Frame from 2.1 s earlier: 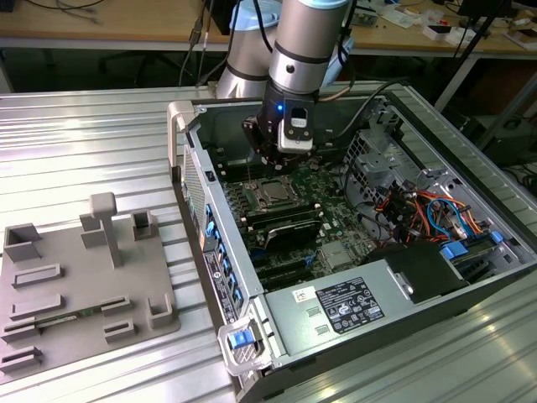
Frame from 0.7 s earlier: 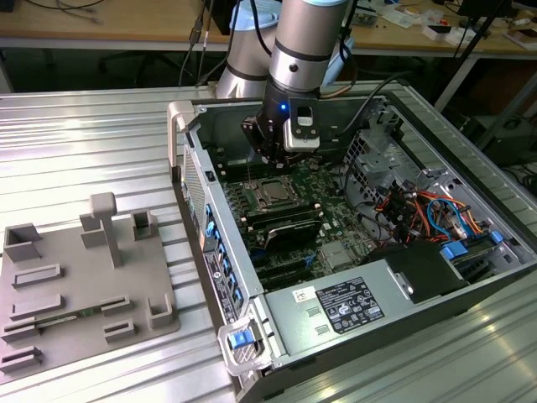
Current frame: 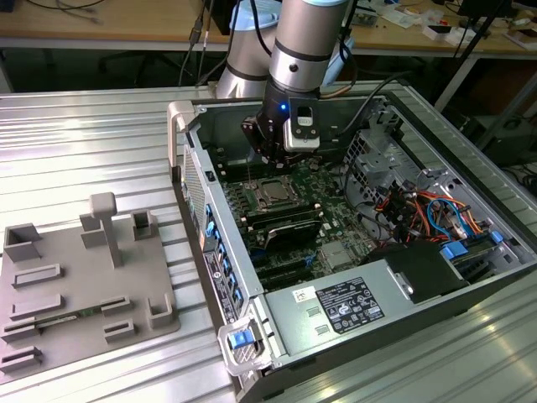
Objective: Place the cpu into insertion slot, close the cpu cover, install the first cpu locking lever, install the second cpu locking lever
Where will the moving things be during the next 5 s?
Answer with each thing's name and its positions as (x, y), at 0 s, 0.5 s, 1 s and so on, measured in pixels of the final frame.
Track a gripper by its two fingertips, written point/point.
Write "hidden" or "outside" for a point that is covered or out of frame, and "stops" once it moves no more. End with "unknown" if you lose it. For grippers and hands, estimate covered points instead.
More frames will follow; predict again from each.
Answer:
gripper: (273, 171)/(273, 171) (273, 171)/(273, 171) (270, 172)/(270, 172) (262, 173)/(262, 173) (258, 174)/(258, 174) (253, 175)/(253, 175) stops

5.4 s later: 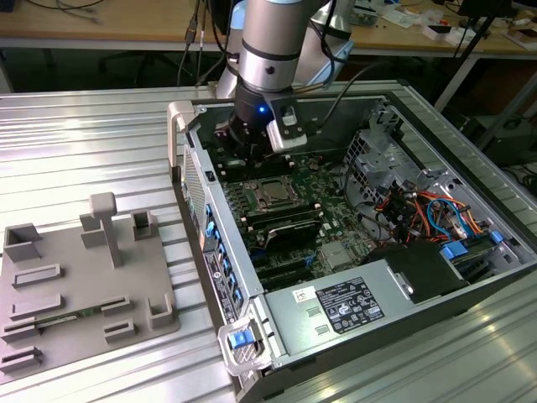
metal cpu locking lever: (249, 166) (249, 166) (249, 166) (250, 166) (252, 166) (255, 166) stops
gripper: (251, 172)/(251, 172) (250, 170)/(250, 170) (249, 167)/(248, 167) (250, 165)/(249, 165) (253, 163)/(253, 163) (258, 162)/(258, 162) (262, 162)/(262, 162) (266, 161)/(266, 161) (267, 161)/(267, 161) (267, 159)/(267, 159) (268, 156)/(268, 156)

